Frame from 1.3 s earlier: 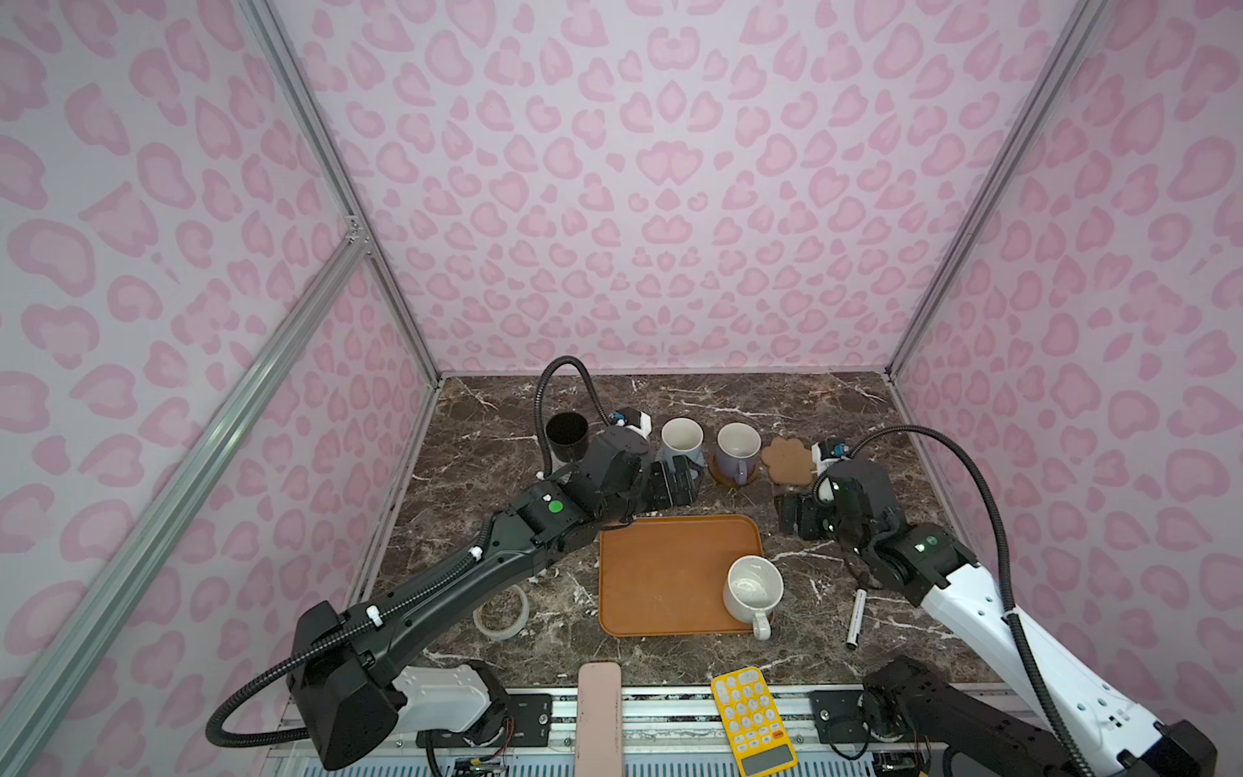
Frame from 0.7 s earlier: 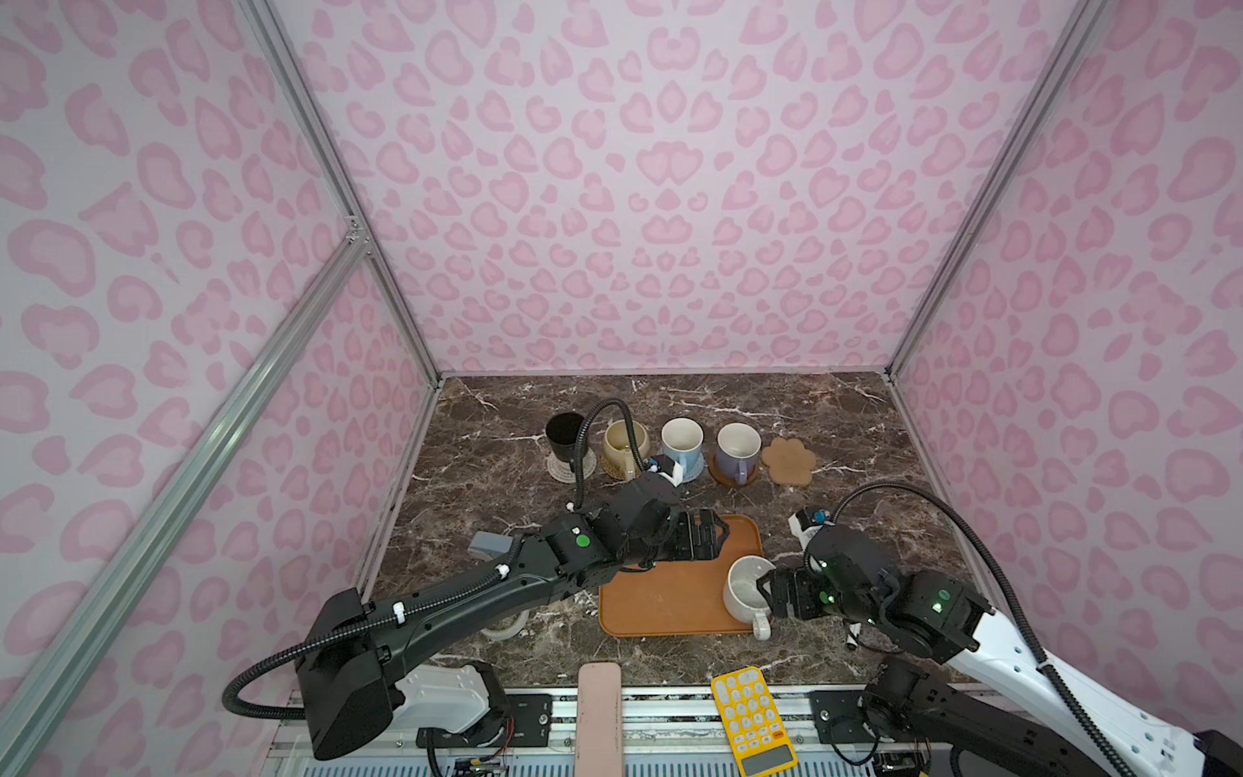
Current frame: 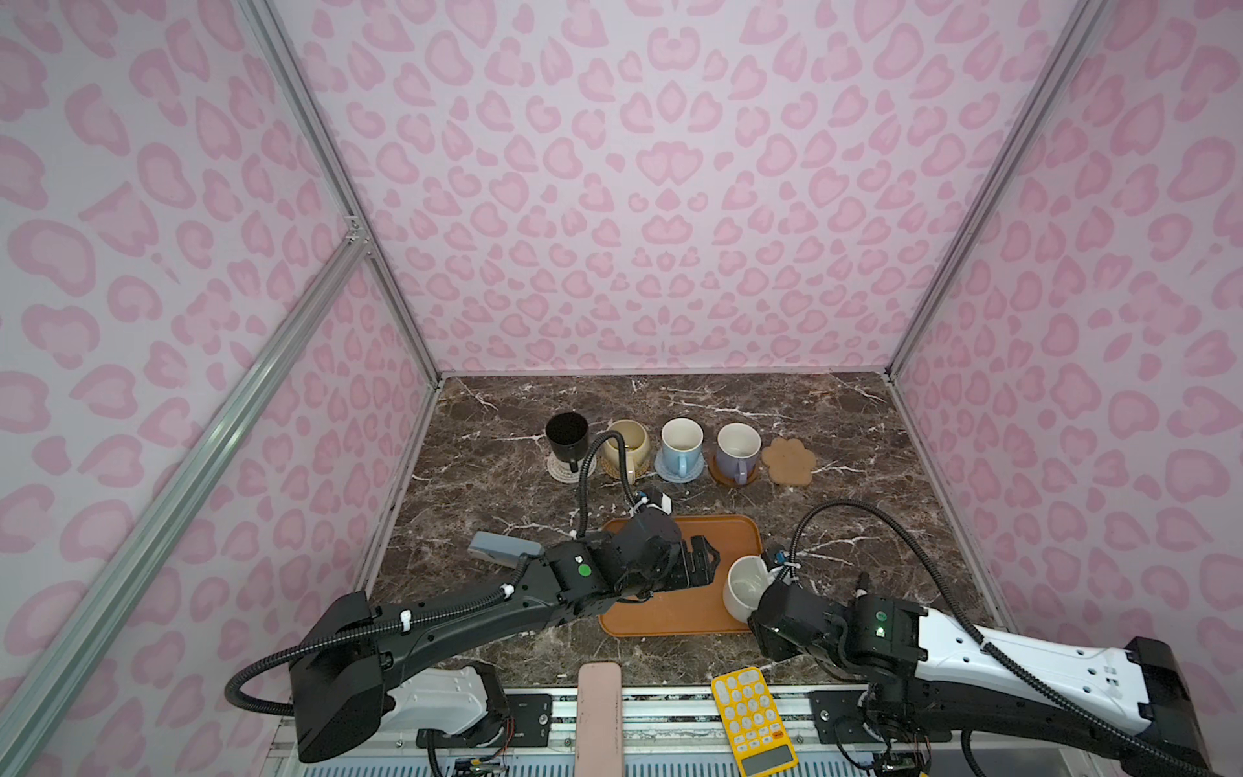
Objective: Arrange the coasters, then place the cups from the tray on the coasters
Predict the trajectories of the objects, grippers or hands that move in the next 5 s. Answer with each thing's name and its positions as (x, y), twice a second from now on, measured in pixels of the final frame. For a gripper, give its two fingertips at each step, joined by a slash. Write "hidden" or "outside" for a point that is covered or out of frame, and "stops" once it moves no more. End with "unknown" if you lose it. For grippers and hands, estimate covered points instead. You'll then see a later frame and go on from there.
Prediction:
white mug: (754, 591) (752, 589) (753, 587) (754, 583) (758, 570) (772, 547) (796, 522) (812, 487) (808, 452) (802, 447) (800, 445)
robot's left gripper: (672, 566)/(718, 557) (672, 572)/(719, 562) (671, 571)/(718, 560) (673, 566)/(718, 555) (678, 557)/(724, 545) (689, 535)/(735, 524) (702, 503)/(749, 490) (726, 479)/(773, 464) (737, 458)/(782, 441) (737, 446)/(779, 425) (734, 446)/(776, 424)
robot's right gripper: (750, 623)/(781, 613) (756, 619)/(773, 614) (760, 615)/(767, 613) (764, 613)/(772, 611) (767, 602)/(775, 600) (779, 577)/(787, 575) (803, 551)/(811, 550) (816, 511)/(825, 512) (810, 471)/(817, 472) (802, 465)/(810, 466) (799, 460)/(806, 460)

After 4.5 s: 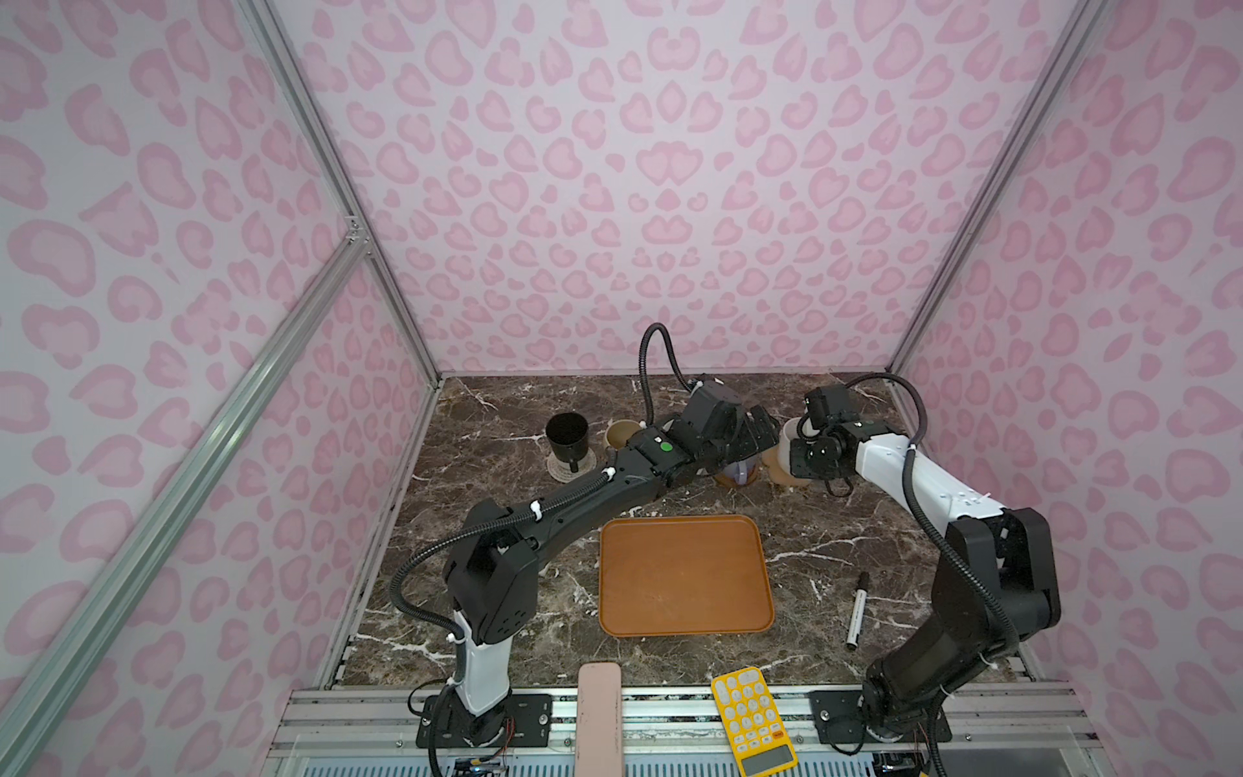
robot's left gripper: (737, 446)/(779, 425) (734, 446)/(776, 424) (734, 446)/(776, 425) (733, 449)/(775, 428) (732, 451)/(774, 429) (732, 450)/(774, 429) (705, 444)/(748, 421) (555, 470)/(600, 460) (463, 494)/(507, 475) (447, 499)/(489, 482) (462, 490)/(506, 478)
robot's right gripper: (802, 465)/(810, 466) (799, 460)/(806, 460) (796, 460)/(803, 460) (795, 466)/(802, 466) (795, 466)/(802, 466) (792, 467)/(807, 467) (792, 449)/(838, 451) (823, 449)/(879, 459) (828, 487)/(878, 493) (834, 478)/(880, 487) (821, 470)/(870, 476)

